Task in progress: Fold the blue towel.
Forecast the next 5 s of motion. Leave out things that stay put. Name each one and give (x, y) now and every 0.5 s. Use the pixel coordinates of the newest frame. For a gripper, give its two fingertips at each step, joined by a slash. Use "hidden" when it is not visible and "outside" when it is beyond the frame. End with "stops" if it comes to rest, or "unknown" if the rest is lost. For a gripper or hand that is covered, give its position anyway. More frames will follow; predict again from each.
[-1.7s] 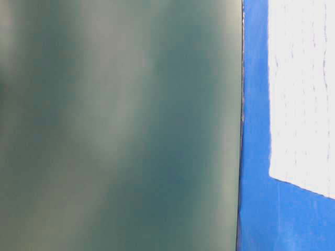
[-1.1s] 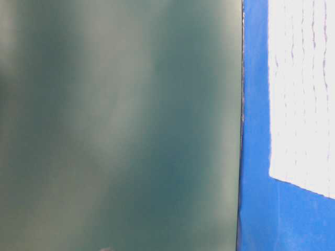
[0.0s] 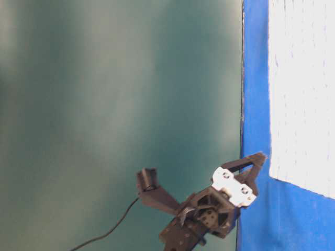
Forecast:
white towel with blue stripes: (305, 92) (305, 92) (304, 92) (301, 93) (301, 94) (308, 95) (321, 99) (324, 100) stops
robot's left gripper: (240, 170)/(253, 152) (261, 170)/(270, 160) (271, 166)/(273, 163) (248, 167)/(250, 165) (246, 163)/(248, 162) (279, 173)/(282, 173) (311, 188)/(315, 189) (334, 201)/outside (314, 191)/outside (286, 194)/(310, 199) (270, 192)/(297, 195)

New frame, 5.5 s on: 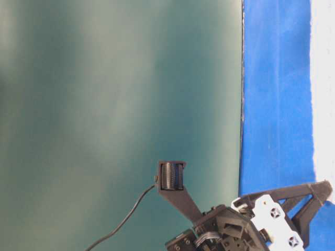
white towel with blue stripes: (325, 99) (325, 99) (308, 101) (282, 103) (274, 93) (257, 60) (237, 23) (254, 3) (304, 19) (298, 62) (298, 71)
robot's left gripper: (298, 189)/(328, 187) (314, 188)/(322, 187) (299, 196)/(302, 196) (231, 199)/(233, 199) (210, 173)/(212, 173) (189, 60)/(190, 58) outside outside outside outside (316, 76)/outside
robot's right gripper: outside outside outside outside outside (154, 5)/outside (150, 32)/(148, 25) (165, 13)/(162, 7) (199, 80)/(195, 74) (207, 94)/(203, 87) (215, 103)/(202, 86)

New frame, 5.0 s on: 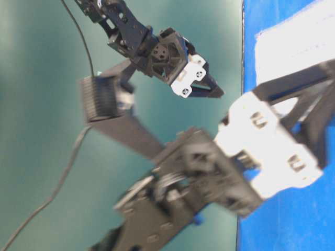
white towel with blue stripes: (298, 71) (298, 71) (298, 71) (298, 71) (298, 71) (298, 71) (298, 71) (298, 71) (295, 70) (296, 68) (307, 64)
robot's left gripper: (317, 75)/outside (177, 136)/(179, 129) (109, 201)/(99, 206) (120, 198)/(113, 201) (188, 153)/(195, 133) (226, 129)/(236, 106) (244, 122)/(252, 105) (250, 114)/(251, 112) (239, 113)/(240, 111) (238, 111)/(240, 109) (289, 118)/(292, 117)
robot's right gripper: (215, 103)/(202, 86) (161, 72)/(155, 61) (135, 2)/(136, 8) (142, 5)/(142, 7) (202, 36)/(195, 20) (252, 53)/(243, 35) (258, 54)/(250, 38) (260, 53)/(256, 47) (244, 50)/(241, 43) (246, 46)/(242, 40) (281, 18)/(274, 19)

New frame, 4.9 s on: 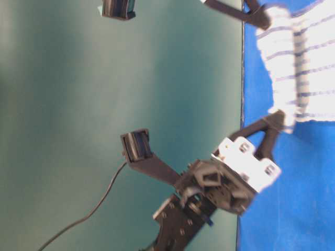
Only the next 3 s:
white towel with blue stripes: (303, 64) (319, 63) stops
robot's left gripper: (275, 116)/(278, 114) (332, 118)/outside outside (277, 117)/(313, 117) (176, 175)/(184, 190) (100, 250)/outside outside
robot's right gripper: (265, 27)/(260, 25) outside outside outside outside outside outside

